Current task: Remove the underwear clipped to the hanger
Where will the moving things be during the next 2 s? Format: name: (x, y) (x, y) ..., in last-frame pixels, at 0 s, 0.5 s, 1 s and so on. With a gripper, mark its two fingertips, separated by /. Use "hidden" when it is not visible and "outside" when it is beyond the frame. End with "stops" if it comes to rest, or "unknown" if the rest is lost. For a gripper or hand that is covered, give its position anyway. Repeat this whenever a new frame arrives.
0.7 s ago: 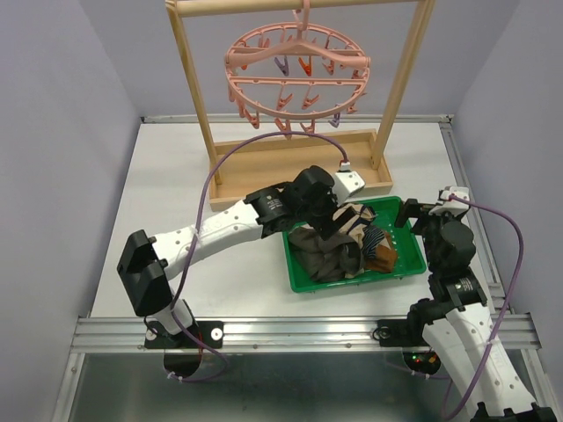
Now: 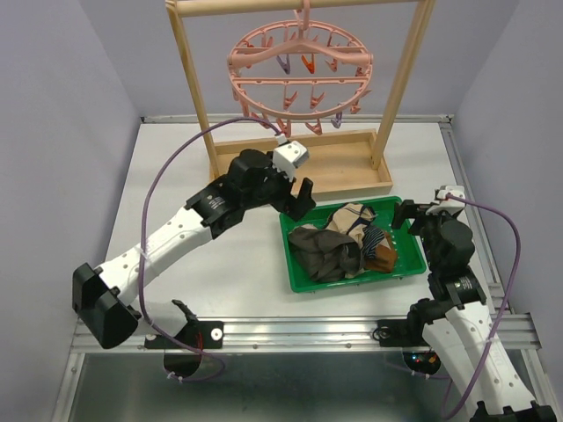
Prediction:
robot's left gripper: (294, 186)/(316, 205) (222, 179)/(252, 181) (158, 195)/(187, 184) (145, 201)/(175, 190) (145, 201)/(175, 189)
robot's right gripper: (398, 201)/(431, 202) (410, 201)/(442, 210) (411, 190)/(443, 200) (433, 181)/(464, 194) (442, 183)/(472, 198)

